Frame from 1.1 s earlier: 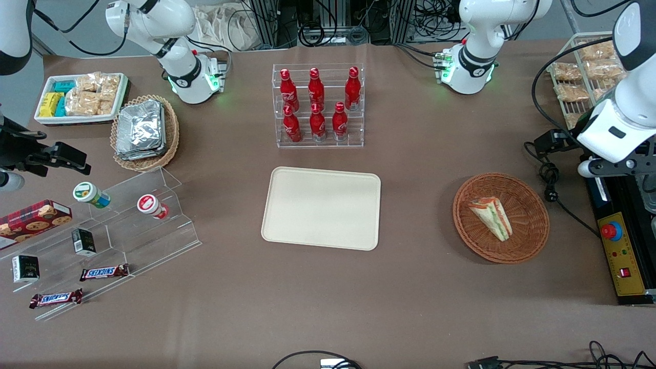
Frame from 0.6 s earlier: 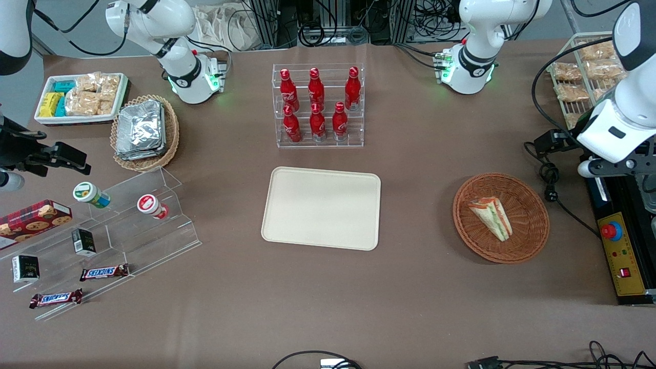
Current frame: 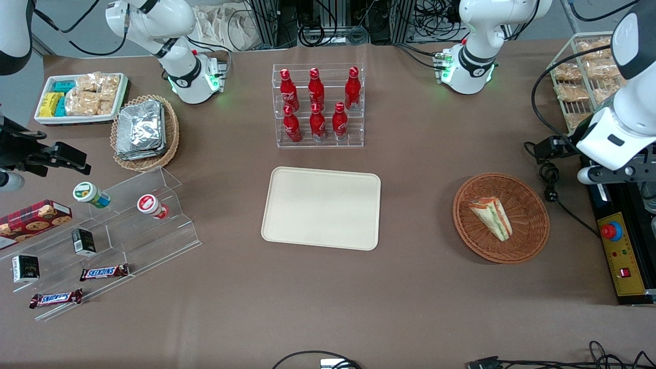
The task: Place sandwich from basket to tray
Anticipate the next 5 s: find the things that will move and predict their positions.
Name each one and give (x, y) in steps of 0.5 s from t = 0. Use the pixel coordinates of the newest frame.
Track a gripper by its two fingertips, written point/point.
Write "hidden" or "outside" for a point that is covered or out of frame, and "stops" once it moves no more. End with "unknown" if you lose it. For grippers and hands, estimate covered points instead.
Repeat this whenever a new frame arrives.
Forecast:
wrapped triangular sandwich: (492, 217) (492, 217) (492, 217) (492, 217) (492, 217) (492, 217) (492, 213) (472, 204) (448, 199) hidden hidden
gripper: (540, 161)/(582, 158) (529, 188)/(566, 182) (509, 216)/(539, 205) (489, 229)/(514, 217) (480, 225)/(503, 212) (482, 220)/(496, 212) (490, 216)/(499, 212) (466, 206)/(472, 205) (417, 201)/(422, 202) (376, 202)/(381, 203) (358, 202)/(363, 203)

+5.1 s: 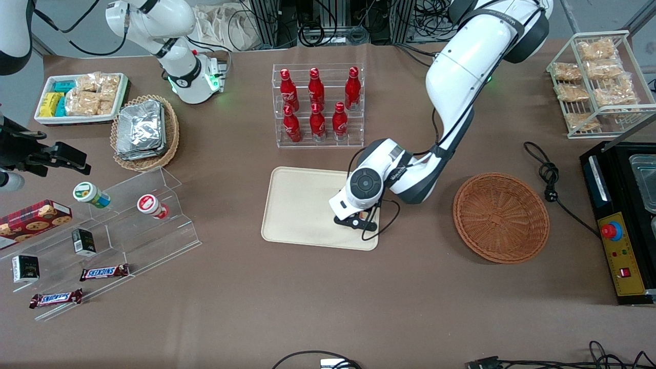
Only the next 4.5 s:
gripper: (356, 202)/(361, 203) (348, 202)/(367, 206) (365, 209)/(396, 213) (448, 181)/(488, 183) (501, 151)/(545, 152) (511, 141)/(553, 141) (529, 141)/(571, 141) (545, 148)/(587, 149) stops

